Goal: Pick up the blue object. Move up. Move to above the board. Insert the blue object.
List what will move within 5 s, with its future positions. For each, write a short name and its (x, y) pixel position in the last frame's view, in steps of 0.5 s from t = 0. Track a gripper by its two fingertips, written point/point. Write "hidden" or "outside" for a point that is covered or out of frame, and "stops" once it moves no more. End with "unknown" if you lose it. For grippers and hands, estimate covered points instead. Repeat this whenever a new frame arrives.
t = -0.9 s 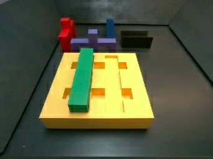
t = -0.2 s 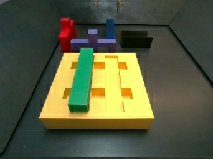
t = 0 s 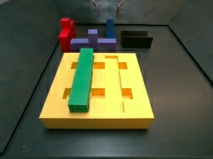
blue rectangular bar: (111, 31) (111, 31) (111, 31) (111, 31) (110, 31) (110, 31) (110, 31) (111, 29) (111, 27) (111, 22) hidden
robot gripper: (98, 16)/(117, 16) (101, 27)/(120, 27) (100, 30)/(119, 30) (100, 31)/(119, 31) (101, 32)/(118, 32) (103, 32)/(116, 32) (105, 31)/(114, 31) (105, 29)/(115, 29) (106, 27)/(116, 27) (105, 23)/(115, 23) outside

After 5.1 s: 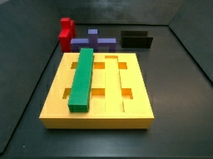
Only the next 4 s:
blue rectangular bar: hidden hidden hidden hidden (123, 7) (124, 32) (122, 58) (117, 73) (114, 79)
robot gripper: outside outside outside outside outside (112, 39)/(134, 39) (110, 53)/(131, 53) (106, 68)/(125, 68) (104, 76)/(123, 76)

